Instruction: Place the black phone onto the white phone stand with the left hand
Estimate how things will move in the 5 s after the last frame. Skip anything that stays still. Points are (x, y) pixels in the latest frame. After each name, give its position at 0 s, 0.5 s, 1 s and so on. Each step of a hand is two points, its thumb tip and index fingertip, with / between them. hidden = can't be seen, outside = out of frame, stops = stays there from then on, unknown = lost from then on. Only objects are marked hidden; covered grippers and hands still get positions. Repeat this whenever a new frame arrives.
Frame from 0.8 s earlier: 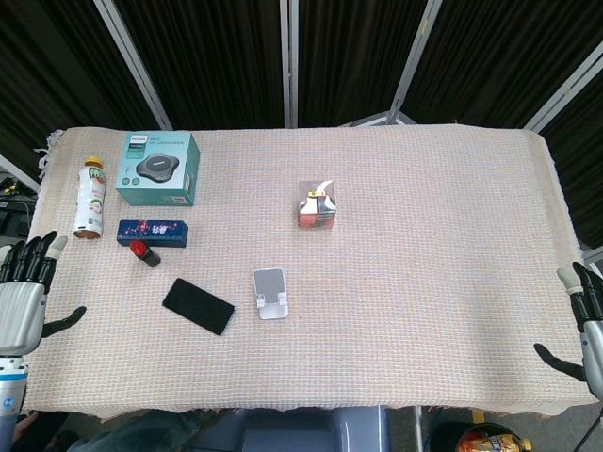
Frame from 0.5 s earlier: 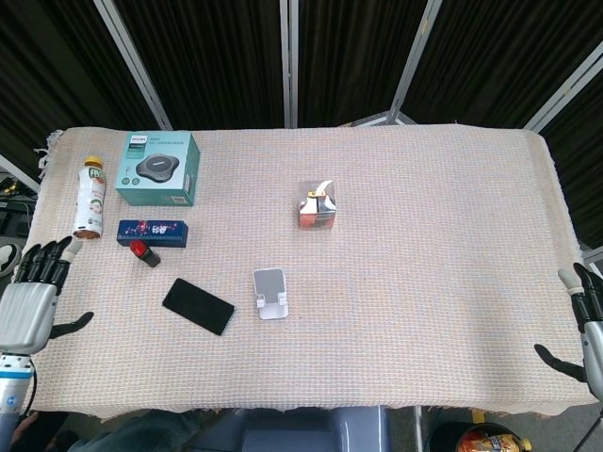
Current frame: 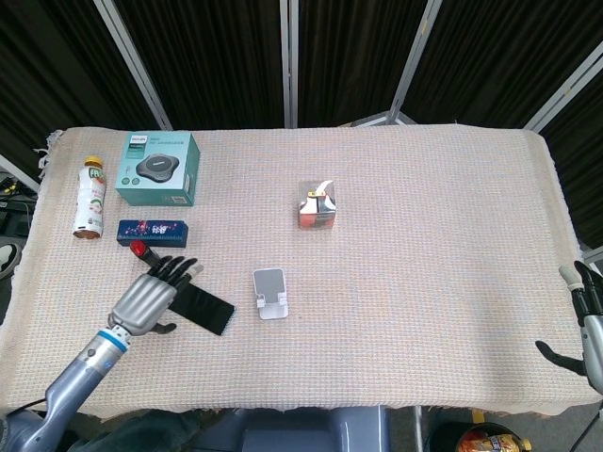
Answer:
black phone: (199, 306) (199, 306) (199, 306) (200, 307) (209, 293) (237, 255) (257, 263) (271, 271) stops
left robot hand: (173, 326)/(201, 267) (189, 326)/(215, 282) (191, 326)/(213, 290) (193, 327)/(212, 292) (196, 311)/(220, 278) (225, 266)/(259, 257) (240, 268)/(278, 265) (253, 274)/(291, 272) (253, 274)/(292, 275) (251, 269)/(317, 287) (215, 252)/(265, 220)
right robot hand: (538, 343)/(562, 268) (541, 344)/(566, 269) (542, 343)/(567, 269) (542, 343)/(568, 268) (544, 343)/(570, 268) (549, 338)/(579, 264) (556, 336)/(586, 262) (562, 335)/(594, 264) stops

